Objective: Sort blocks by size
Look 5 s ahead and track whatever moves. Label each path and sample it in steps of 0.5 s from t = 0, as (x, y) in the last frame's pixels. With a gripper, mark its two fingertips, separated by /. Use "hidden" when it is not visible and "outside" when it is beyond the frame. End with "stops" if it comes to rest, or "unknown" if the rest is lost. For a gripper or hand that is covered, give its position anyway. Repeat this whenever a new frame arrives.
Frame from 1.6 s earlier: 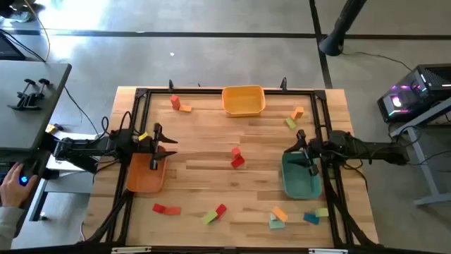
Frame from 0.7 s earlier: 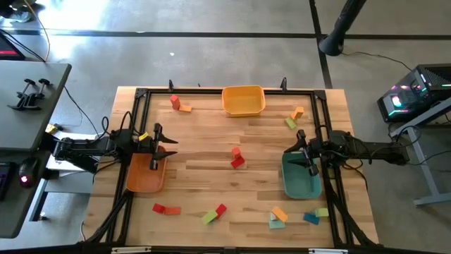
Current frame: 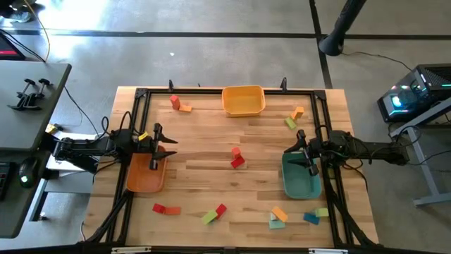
red-orange rectangular block: (236, 152) (236, 152) (236, 152) (236, 152) (236, 152) (236, 152) (236, 152) (236, 152) (236, 152) (236, 152) (247, 135)
robot's left gripper: (178, 143)/(177, 152) (170, 131)/(168, 137) (180, 131)/(180, 139) (207, 139)/(208, 147) (230, 137)/(232, 151) (234, 141)/(239, 154) (233, 141)/(239, 153) (234, 143)/(239, 153) (235, 144)/(239, 153) (239, 149)/(240, 154) (250, 129)/(252, 133)

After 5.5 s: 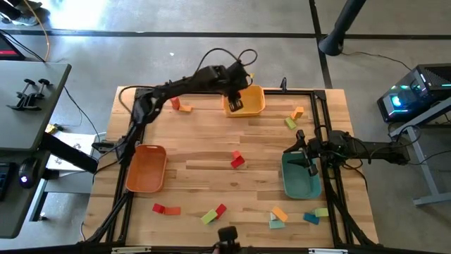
robot's left gripper: (236, 94)/(238, 97) (236, 104)/(237, 108) (239, 101)/(240, 108) (251, 110)/(252, 116) (255, 162)/(254, 168) (230, 168)/(230, 174) (212, 161)/(214, 166) (218, 152)/(220, 157) (238, 157)/(240, 162) (239, 151)/(242, 158) (229, 160)/(234, 169)
robot's right gripper: (286, 161)/(284, 153) (286, 161)/(284, 153) (286, 161)/(284, 153) (286, 161)/(284, 153) (286, 161)/(284, 152) (286, 161)/(284, 152) (288, 157)/(286, 147) (295, 149)/(292, 140) (272, 145)/(272, 136) (269, 150)/(269, 142) (269, 152)/(269, 144)

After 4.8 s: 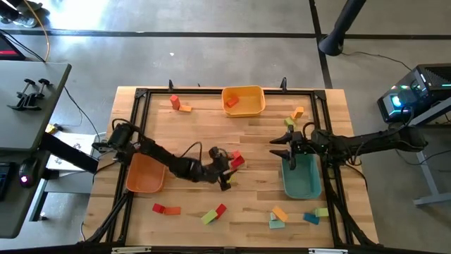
dark red rectangular block: (237, 162) (237, 162) (238, 162) (244, 163) (247, 164) (248, 165) (249, 165) (248, 165) (229, 170) (205, 177) hidden
small red cube: (236, 155) (236, 155) (236, 155) (235, 142) (234, 137) (233, 134) stops
robot's left gripper: (233, 159)/(237, 169) (229, 161)/(234, 169) (230, 159)/(235, 166) (232, 159)/(234, 163) (236, 168)/(237, 169) (250, 161)/(253, 173) (247, 157)/(252, 167) (246, 159)/(250, 168) (246, 166)/(247, 170) (202, 174)/(204, 179) (152, 171)/(156, 175)
robot's right gripper: (269, 151)/(269, 143) (269, 152)/(269, 144) (269, 152)/(269, 144) (269, 152)/(269, 144) (269, 152)/(269, 145) (270, 154)/(269, 147) (271, 162)/(270, 154) stops

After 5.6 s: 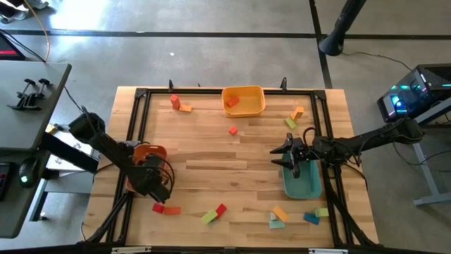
small red cube: (233, 131) (233, 131) (233, 131) (233, 131) (233, 131) (233, 131) (233, 131) (233, 131) (261, 145) hidden hidden
robot's left gripper: (146, 166)/(151, 169) (145, 160)/(154, 166) (188, 158)/(194, 166) (218, 165)/(223, 175) (225, 147)/(229, 156) (215, 133)/(220, 142) (207, 129)/(212, 137) (209, 131)/(214, 138) stops
robot's right gripper: (271, 161)/(270, 153) (271, 162)/(269, 154) (279, 184)/(275, 175) (272, 184)/(271, 174) (259, 155)/(261, 147) (240, 143)/(245, 133) (228, 135)/(236, 124) (229, 135)/(232, 131) (257, 147)/(259, 142) (294, 172)/(298, 168) (288, 171)/(292, 166)

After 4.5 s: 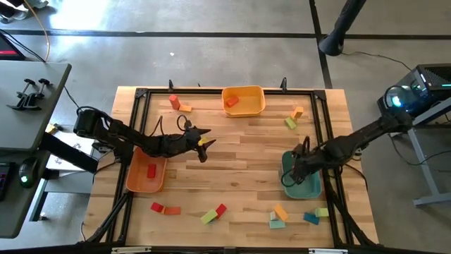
robot's left gripper: (211, 131)/(216, 140) (211, 131)/(216, 140) (211, 131)/(216, 139) (209, 124)/(214, 133) (205, 113)/(212, 120) (209, 123)/(216, 129) (211, 146)/(215, 155) (211, 151)/(215, 160) (214, 160)/(217, 170) (215, 158)/(218, 169) (218, 155)/(221, 166)
robot's right gripper: (294, 172)/(298, 168) (288, 171)/(292, 166) (284, 158)/(291, 149) (256, 138)/(262, 126) (255, 108)/(263, 100) (254, 128)/(259, 117) (266, 163)/(268, 149) (273, 149)/(280, 136) (279, 171)/(283, 156) (290, 206)/(292, 193) (294, 187)/(299, 174)

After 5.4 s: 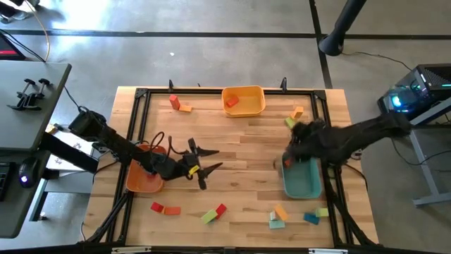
robot's right gripper: (293, 135)/(302, 127) (289, 115)/(300, 111) (291, 108)/(305, 106) (289, 113)/(302, 110) (290, 112)/(297, 110) (264, 98)/(269, 96) (237, 103)/(241, 100) (234, 103)/(240, 100) (238, 100)/(244, 95) (236, 108)/(241, 104) (231, 113)/(235, 109)

